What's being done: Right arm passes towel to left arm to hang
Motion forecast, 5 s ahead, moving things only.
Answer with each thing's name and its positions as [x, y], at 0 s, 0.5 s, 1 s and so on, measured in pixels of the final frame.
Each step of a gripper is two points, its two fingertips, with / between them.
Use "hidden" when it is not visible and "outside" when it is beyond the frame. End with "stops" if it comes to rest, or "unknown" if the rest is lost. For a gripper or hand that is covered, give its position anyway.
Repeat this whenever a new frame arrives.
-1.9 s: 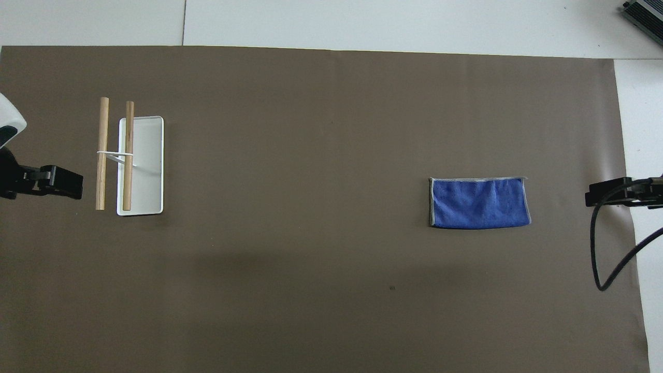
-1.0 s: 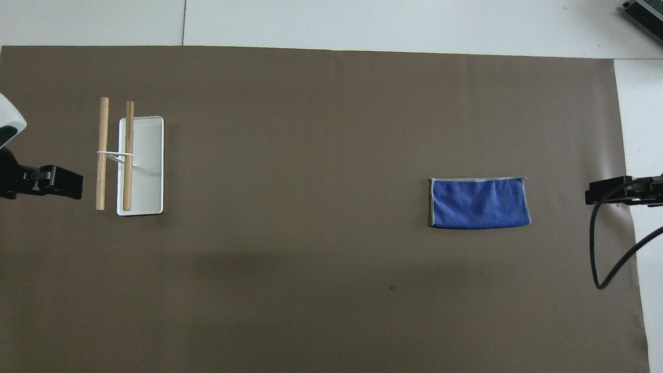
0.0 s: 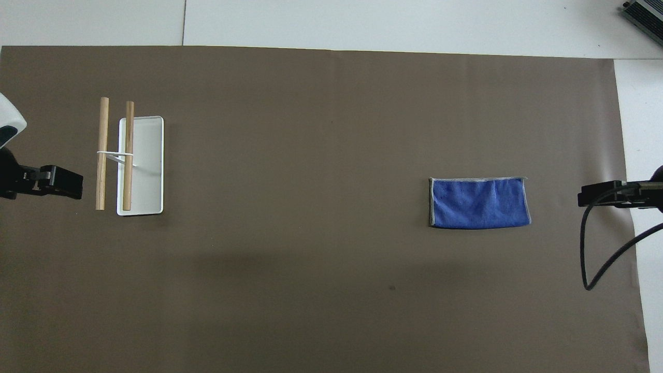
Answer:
blue towel: [480, 203] [480, 203] [480, 203] [480, 203] [480, 203] [480, 203] [479, 198] [470, 175] [413, 151] [362, 144] [317, 141]
robot's left gripper: [75, 192]/[13, 192] [75, 192]/[13, 192] [75, 192]/[13, 192] [75, 192]/[13, 192] [75, 192]/[13, 192] [77, 192]/[15, 192] [83, 192]/[21, 191] [101, 176]/[44, 177] [135, 139]/[93, 166] [178, 133]/[157, 173] [218, 131]/[214, 177]
robot's right gripper: [639, 202]/[583, 200] [599, 189]/[549, 188] [541, 178]/[500, 178] [517, 187]/[481, 191] [509, 193]/[474, 197] [505, 194]/[475, 197] [489, 193]/[486, 193] [486, 167]/[485, 167] [425, 137]/[424, 136] [376, 128]/[375, 127] [330, 126]/[330, 124]

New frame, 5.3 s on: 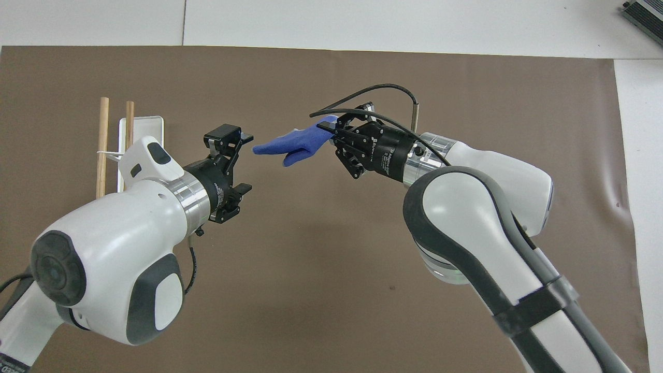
blue towel: [296, 143] [291, 147] [289, 148] [290, 146] [275, 146] [207, 152] [163, 134] [145, 127] [120, 122] [110, 127] [97, 133]
robot's left gripper: [247, 137]/[246, 183] [268, 136]/[270, 181] [255, 128]/[258, 167] [258, 142]/[259, 149] [251, 142]/[251, 143] [191, 117]/[191, 118] [127, 103]/[127, 104] [103, 101]/[103, 102] [72, 98]/[72, 99] [45, 113]/[45, 114] [27, 115]/[27, 116]
robot's right gripper: [319, 128]/[319, 126] [308, 133]/[308, 131] [309, 132]/[309, 130] [309, 132]/[309, 130] [309, 132]/[309, 129] [345, 148]/[331, 120] [436, 139]/[402, 126] [511, 143]/[467, 136] [573, 159]/[523, 148] [644, 172]/[587, 161] [637, 183]/[581, 173]

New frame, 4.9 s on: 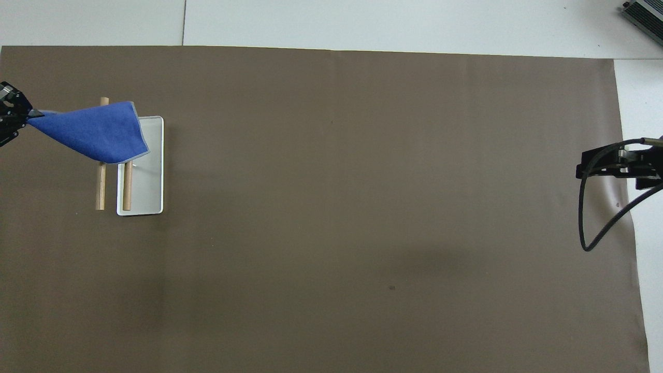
blue towel: [101, 132] [89, 136] [101, 138] [107, 141] [111, 145] [113, 148] [120, 150] stops
robot's left gripper: [34, 113]/[34, 114] [20, 118]/[20, 119] [37, 114]/[36, 115] [52, 112]/[51, 113] [66, 114]/[65, 115] [63, 103]/[48, 121] [64, 98]/[44, 121] [108, 122]/[90, 136] [94, 154]/[72, 158] [66, 177]/[20, 177] [54, 174]/outside
robot's right gripper: [637, 183]/[581, 172] [635, 183]/[579, 173] [634, 183]/[577, 177] [629, 187]/[572, 182] [627, 189]/[571, 184] [627, 190]/[571, 185] [627, 191]/[571, 186] [628, 191]/[572, 186] [630, 186]/[574, 179] stops

